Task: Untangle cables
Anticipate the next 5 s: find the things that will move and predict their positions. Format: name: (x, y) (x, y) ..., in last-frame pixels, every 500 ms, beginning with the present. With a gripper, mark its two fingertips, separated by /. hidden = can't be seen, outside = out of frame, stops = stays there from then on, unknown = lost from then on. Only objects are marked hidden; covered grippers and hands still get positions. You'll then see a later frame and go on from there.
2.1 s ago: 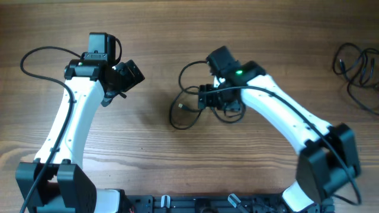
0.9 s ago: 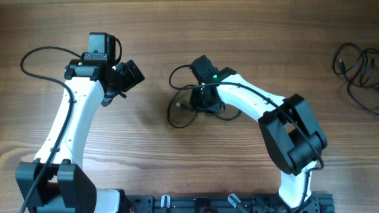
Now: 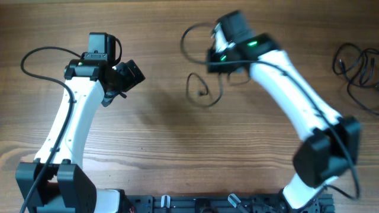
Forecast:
black USB cable: (214, 85) (306, 56) (357, 64) (360, 82) (350, 103) (348, 108) stops
robot's right gripper: (211, 64)/(212, 64) (320, 29)/(320, 29) outside outside (372, 51)/(376, 83) (276, 53)/(307, 59) (272, 77)/(307, 77) (276, 66)/(313, 60) (277, 99)/(318, 88) (260, 113)/(295, 101) (256, 117)/(287, 105)

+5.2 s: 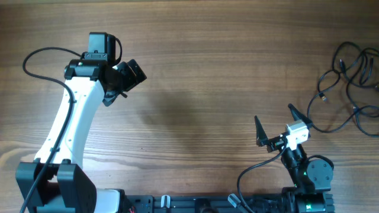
robot's left gripper: (117, 94)/(142, 77) (117, 94)/(142, 77) (117, 94)/(142, 77) (113, 94)/(138, 77) (102, 81)/(130, 68) (103, 94)/(135, 96) (101, 102)/(134, 104) (101, 105)/(133, 108) (108, 112)/(138, 114) stops

